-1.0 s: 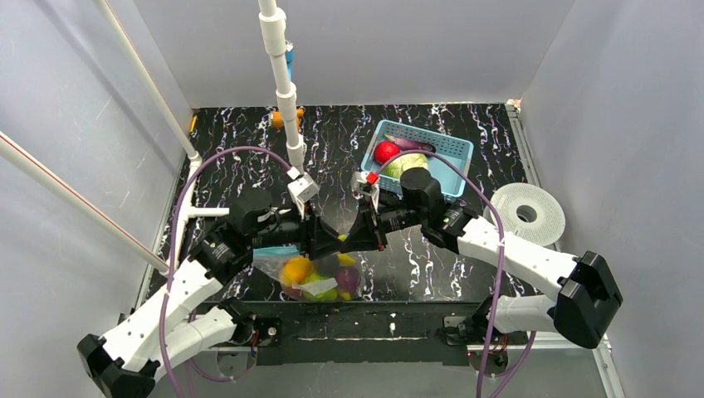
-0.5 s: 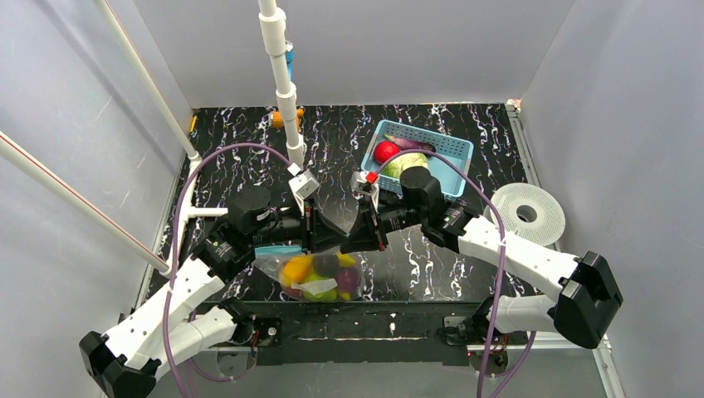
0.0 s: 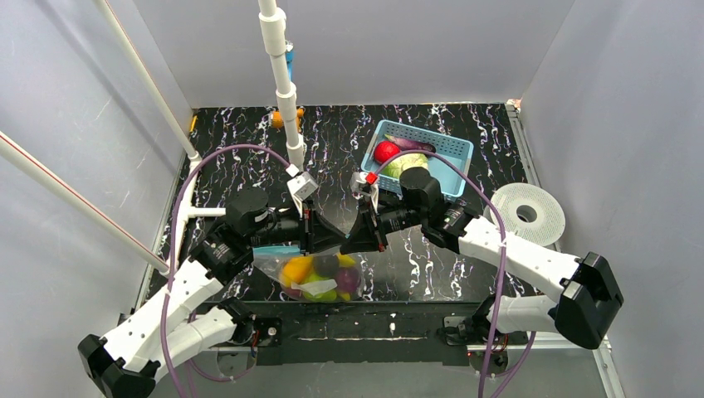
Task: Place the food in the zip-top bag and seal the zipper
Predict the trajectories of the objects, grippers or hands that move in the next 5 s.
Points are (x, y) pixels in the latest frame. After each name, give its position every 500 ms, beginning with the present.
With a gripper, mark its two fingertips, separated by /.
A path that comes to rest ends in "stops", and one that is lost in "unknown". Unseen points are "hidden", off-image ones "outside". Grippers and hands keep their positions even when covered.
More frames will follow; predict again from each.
clear zip-top bag of toy food: (313, 273) (324, 267) (337, 261) (348, 255) (352, 247) (358, 237) (369, 237) (377, 236) stops
robot's left gripper: (344, 238)/(344, 239) (331, 244)/(331, 245) (307, 256)/(307, 257) (299, 260)/(300, 261) (298, 252)/(305, 264) (283, 237)/(301, 257) (275, 233)/(298, 253) (243, 218)/(273, 236) (207, 210)/(241, 225) (176, 209)/(214, 224) unknown
robot's right gripper: (340, 250)/(340, 250) (346, 240)/(346, 240) (371, 215)/(371, 215) (383, 212)/(383, 212) (389, 214)/(389, 214) (411, 213)/(411, 213) (419, 219)/(429, 220) (420, 191)/(454, 189) (452, 169)/(491, 166) (483, 159)/(523, 155) unknown

